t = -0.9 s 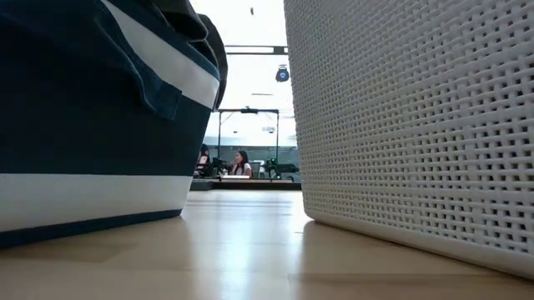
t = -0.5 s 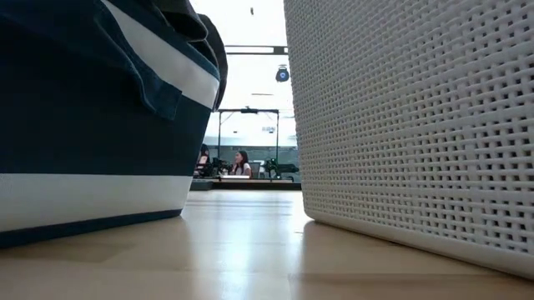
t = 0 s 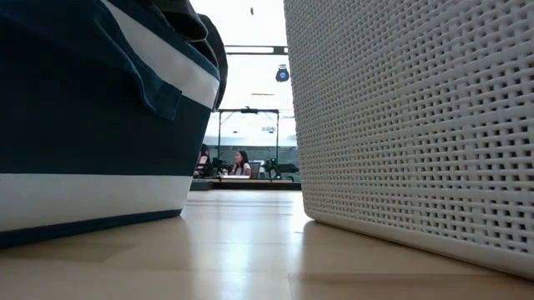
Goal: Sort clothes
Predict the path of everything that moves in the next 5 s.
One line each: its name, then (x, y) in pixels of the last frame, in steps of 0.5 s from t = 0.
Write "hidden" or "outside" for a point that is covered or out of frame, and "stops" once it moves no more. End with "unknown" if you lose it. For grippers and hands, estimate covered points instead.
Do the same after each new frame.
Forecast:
white woven plastic basket: (446, 108) (421, 117) (413, 117) stops
blue and white striped fabric bin: (79, 117) (79, 117) (79, 117) (79, 117) (79, 117) (84, 117) (111, 120) (138, 123) stops
dark gray clothes: (154, 42) (154, 42) (154, 42) (154, 42) (154, 42) (148, 41) (149, 46) (127, 46) (133, 48) stops

